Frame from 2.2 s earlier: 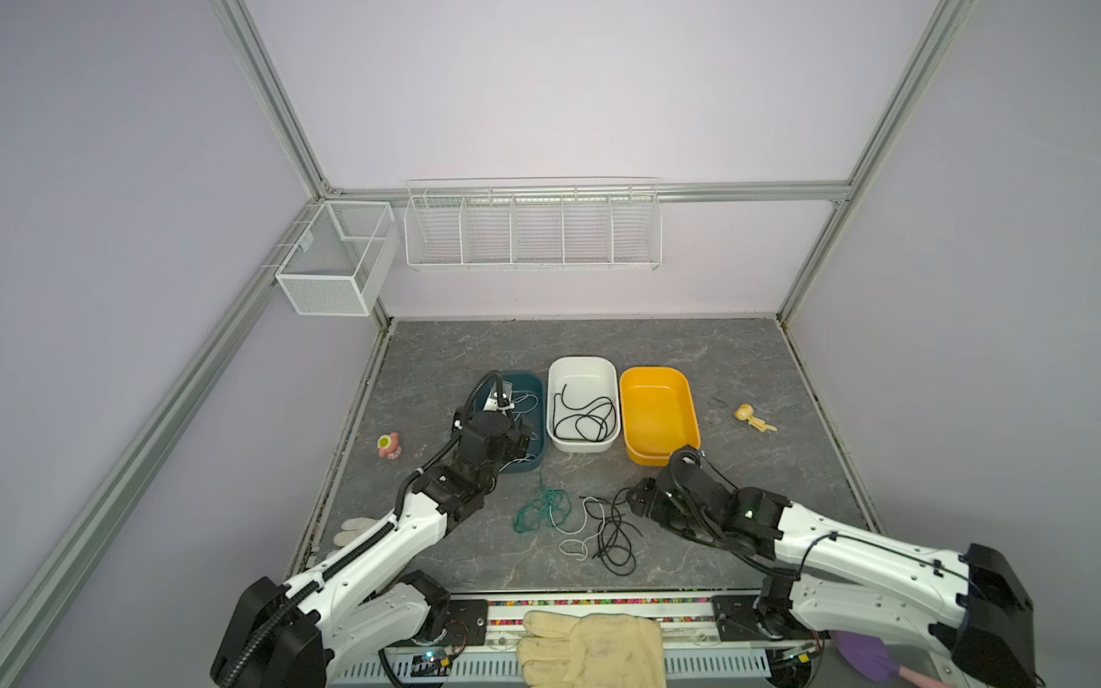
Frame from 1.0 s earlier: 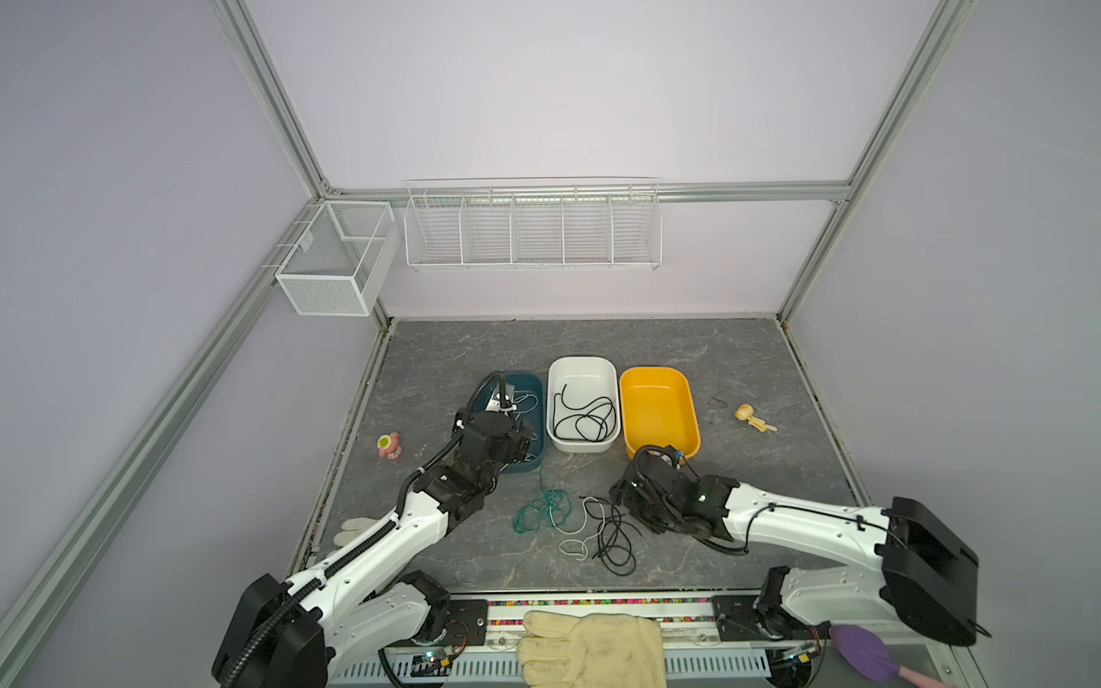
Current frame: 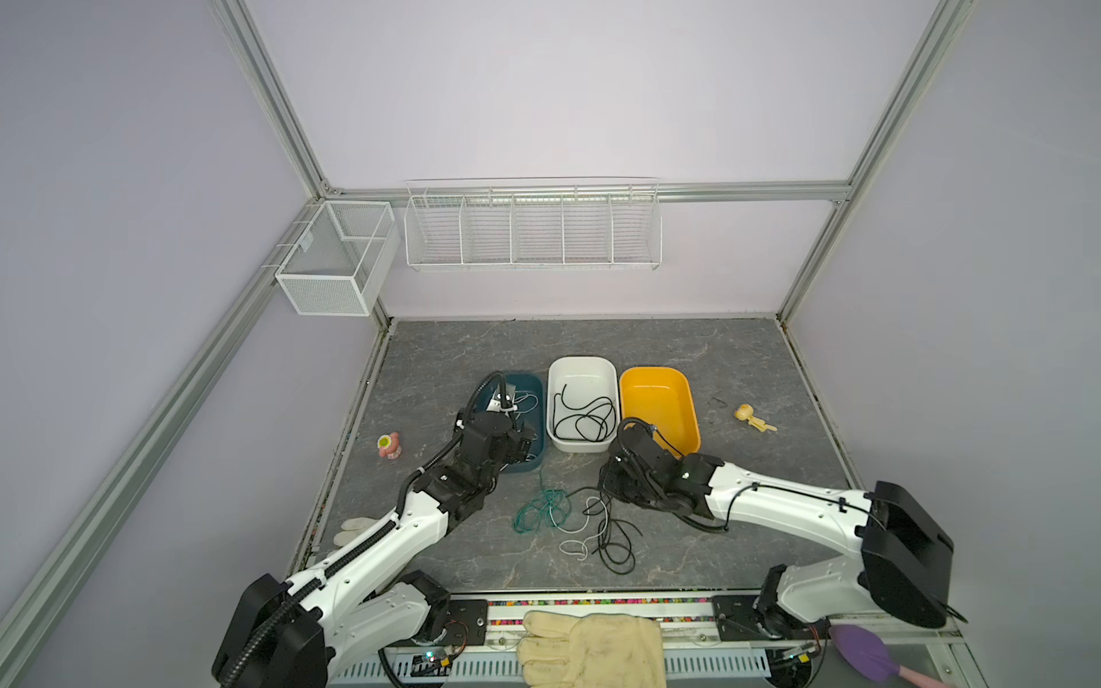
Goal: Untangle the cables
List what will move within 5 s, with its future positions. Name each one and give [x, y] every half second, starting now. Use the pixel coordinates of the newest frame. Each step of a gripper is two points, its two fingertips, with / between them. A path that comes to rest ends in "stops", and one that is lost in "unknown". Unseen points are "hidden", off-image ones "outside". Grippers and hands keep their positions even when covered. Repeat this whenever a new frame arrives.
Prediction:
long black cable: [604, 519] [592, 480] [586, 470] [588, 465] [590, 459] [590, 454] [590, 448] stops
short black cable: [614, 542] [606, 501] [596, 493] [592, 488] [588, 483] stops
white cable: [581, 528] [581, 513] [588, 505] [597, 502] [606, 499] [616, 517] [627, 535] stops
green cable: [544, 509] [544, 509] [547, 512] [550, 518] [552, 523] [557, 525] stops
robot's left gripper: [476, 409]/[522, 422] [477, 410]/[522, 423] [479, 410]/[524, 424] [488, 415]/[532, 432] [486, 420]/[534, 429] [513, 476]/[552, 476] [538, 479]/[568, 489] [546, 475]/[574, 491] [553, 470]/[576, 483] [573, 468]/[592, 476] [580, 472]/[590, 477]
robot's right gripper: [601, 480]/[602, 480] [583, 459]/[584, 459] [580, 452]/[581, 452] [575, 454]/[576, 453] [589, 443]/[590, 441] [605, 420]/[606, 419] [608, 415]/[608, 414] [596, 421]/[596, 421] stops

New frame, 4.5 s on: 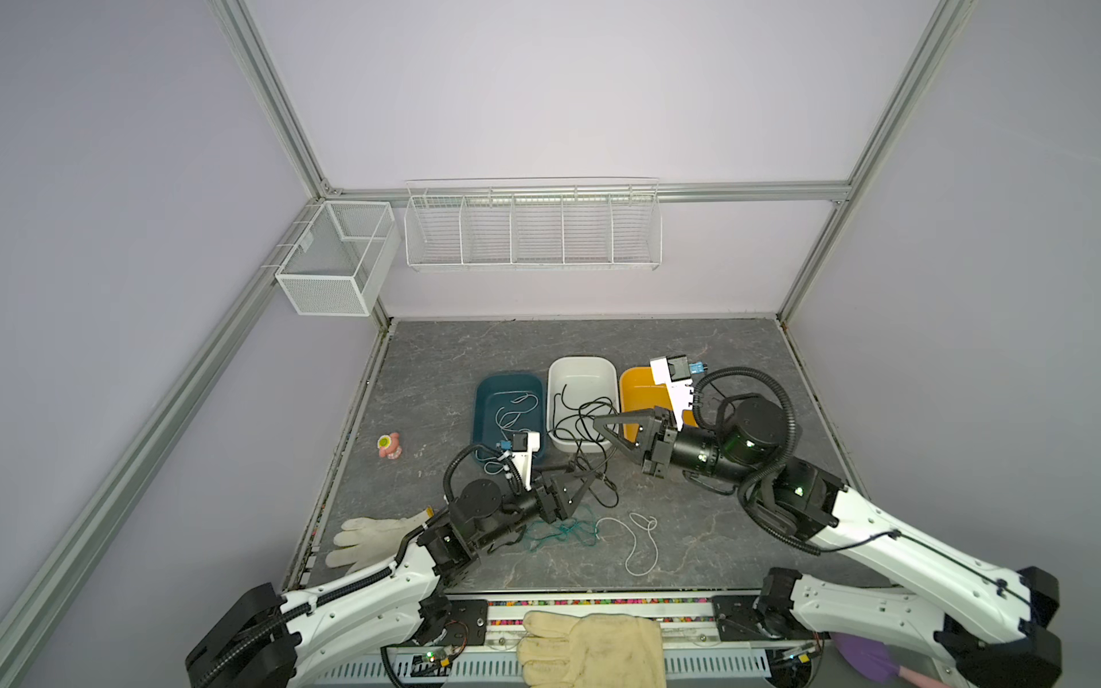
long black cable: [588, 445] [591, 444] [593, 444] [604, 443] [627, 441] [652, 438] [674, 435] [681, 439] [638, 412] [609, 395] [593, 396]
short black cable: [590, 478] [590, 477] [591, 476] [585, 480] [570, 488] [557, 491] [545, 491] [535, 492] stops
robot's left gripper: [573, 468]/[592, 476] [580, 472]/[590, 477] [587, 477]/[590, 478] [578, 485]/[579, 486] [559, 491]/[560, 491] [541, 498]/[542, 498] [526, 505]/[528, 505] [526, 495]/[527, 496] stops
robot's right gripper: [593, 423]/[593, 423] [597, 422]/[597, 422] [597, 423]/[597, 422] [616, 422]/[616, 421] [652, 418]/[652, 417] [701, 408]/[702, 407] [740, 398]/[741, 397] [709, 404]/[710, 403] [637, 391]/[638, 390] [612, 356]/[613, 356] [590, 359]/[591, 359]

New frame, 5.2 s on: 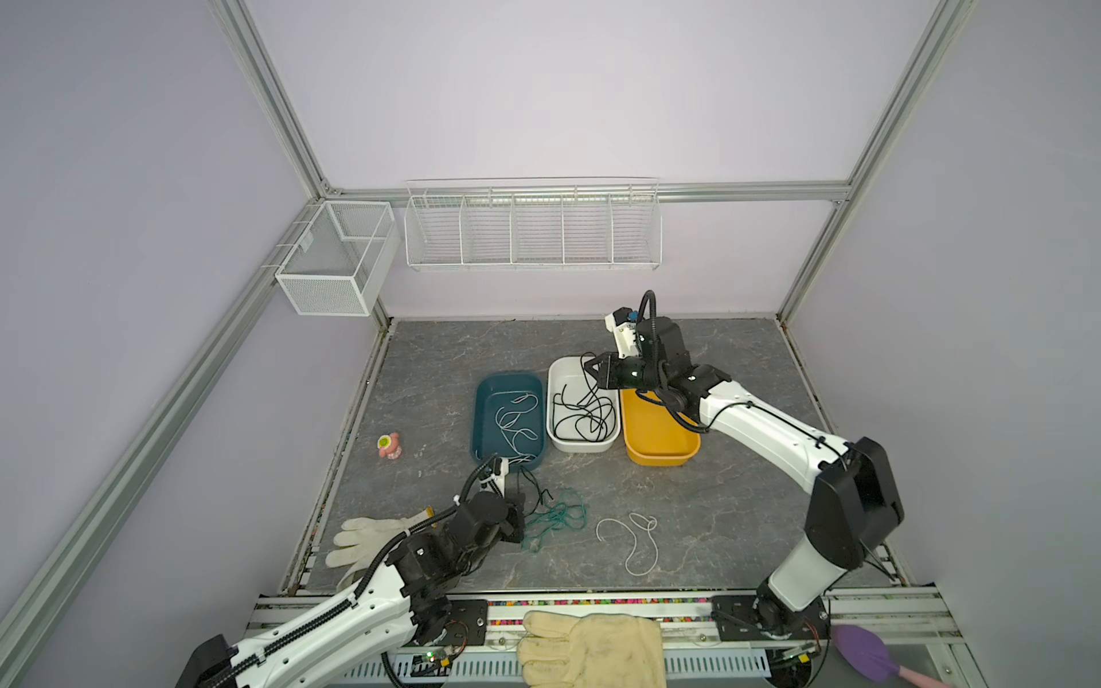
short black cable: [532, 492] [532, 493] [532, 494] [532, 494] [532, 494] [531, 494] [530, 485] [536, 462] [555, 441] [575, 429] [585, 424]
robot's left gripper: [521, 497]/[522, 498] [521, 500]/[523, 500] [522, 500]/[523, 500] [522, 500]/[523, 500] [522, 500]/[523, 500] [522, 500]/[523, 500] [520, 491]/[522, 492] [525, 464]/[527, 464] [556, 423]/[558, 424] [589, 406]/[591, 406] [592, 404]/[594, 405]
robot's right gripper: [584, 366]/[585, 366] [578, 393]/[579, 393] [581, 403]/[583, 403] [577, 404]/[584, 404] [577, 392]/[591, 392] [593, 408]/[619, 404] [650, 479]/[685, 466] [675, 511]/[708, 494] stops

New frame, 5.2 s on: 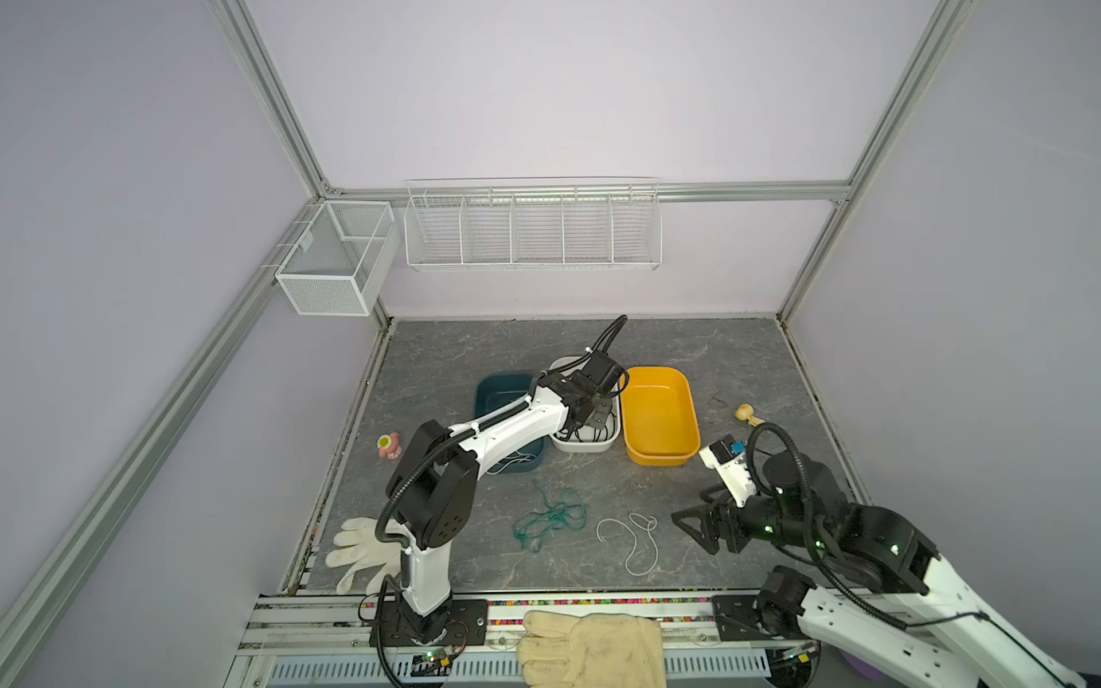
robot's left gripper: [588, 407]/[590, 408] [587, 415]/[589, 415] [584, 414]/[589, 416] [580, 404]/[594, 410] [563, 381]/[589, 392] [521, 404]/[558, 422] [491, 424]/[536, 444] [477, 422]/[525, 438] stops
robot's right gripper: [672, 518]/[699, 496] [672, 518]/[699, 497] [672, 519]/[698, 497] [674, 519]/[700, 497] [676, 517]/[704, 495] [683, 500]/[718, 481] [673, 507]/[712, 498] [668, 507]/[708, 501] [664, 518]/[705, 510] [646, 534]/[684, 521] [638, 539]/[662, 529]

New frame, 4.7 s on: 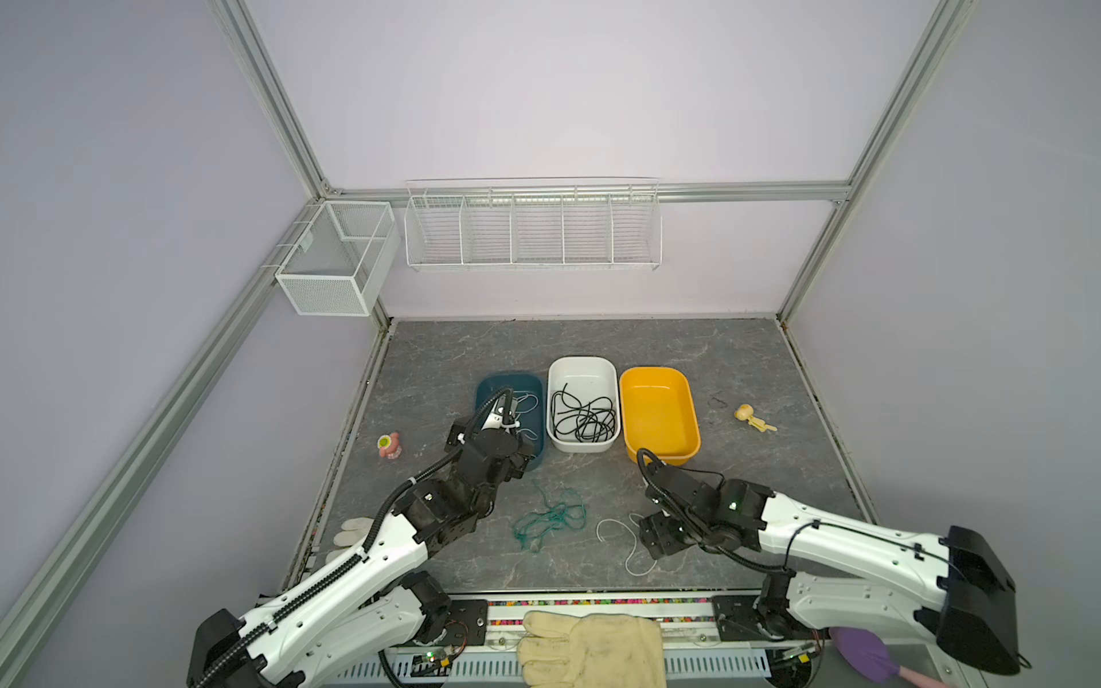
white cable: [630, 542] [630, 542] [630, 542] [629, 541] [624, 537] [608, 502] [573, 459] [528, 425] [507, 428] [507, 432] [507, 437]
robot's left gripper: [471, 418]/[519, 434] [479, 424]/[524, 446] [503, 438]/[540, 474] [505, 457]/[536, 499] [505, 456]/[537, 497] [505, 455]/[537, 496] [503, 453]/[536, 493] [502, 452]/[536, 491] [500, 451]/[535, 490] [499, 451]/[534, 489] [508, 457]/[540, 499]
robot's right gripper: [642, 539]/[676, 525] [638, 541]/[660, 531] [639, 541]/[656, 534] [641, 541]/[650, 537] [641, 532]/[643, 532] [624, 489]/[626, 488] [594, 435]/[595, 434] [540, 402]/[541, 402] [516, 413]/[517, 412] [516, 420]/[524, 416] [538, 434]/[555, 426]

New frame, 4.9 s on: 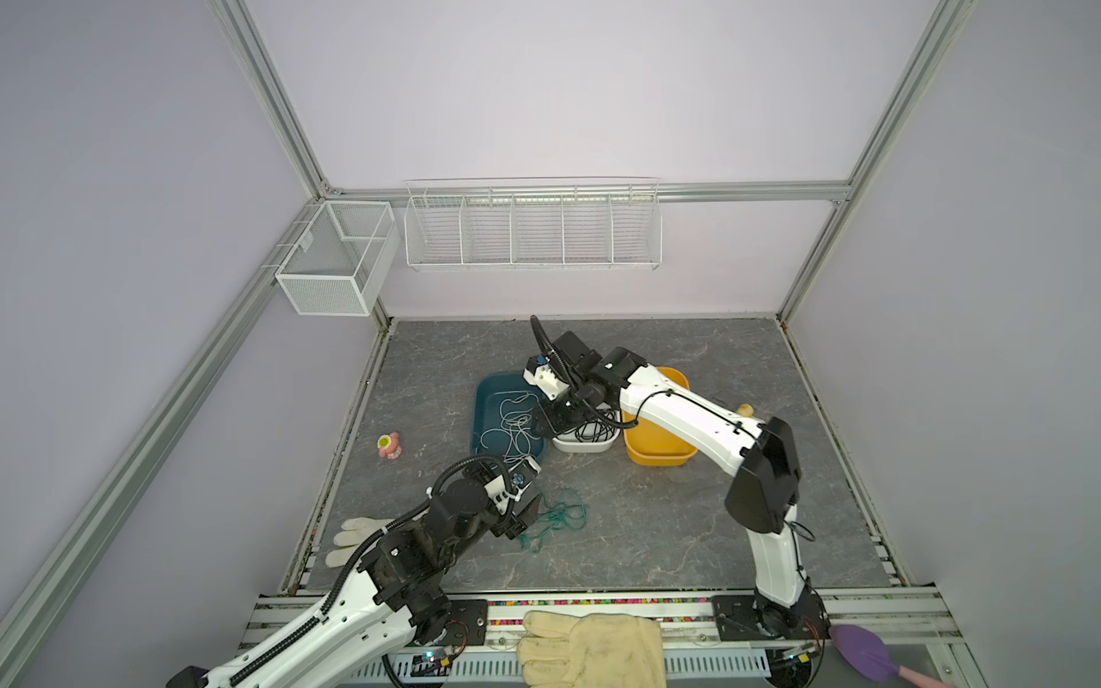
green cable: [550, 519] [550, 519] [550, 519] [550, 519] [551, 519] [553, 517] [557, 512] [570, 500] [585, 487] [593, 475] [598, 476]
robot's left gripper: [505, 454]/[538, 494] [518, 466]/[547, 510] [523, 471]/[550, 516] [524, 473]/[550, 518] [526, 476]/[551, 522] [527, 478]/[552, 524] [529, 481]/[552, 527] [529, 479]/[553, 525] [547, 469]/[575, 515] [560, 476]/[590, 516] [554, 466]/[584, 499]
robot's right gripper: [533, 433]/[548, 426] [557, 455]/[581, 444] [566, 497]/[592, 482] [562, 507]/[588, 492] [567, 509]/[591, 496] [573, 502]/[582, 497] [581, 489]/[582, 488] [595, 477]/[597, 476] [604, 471]/[606, 470] [612, 459]/[613, 457] [617, 461]/[618, 460]

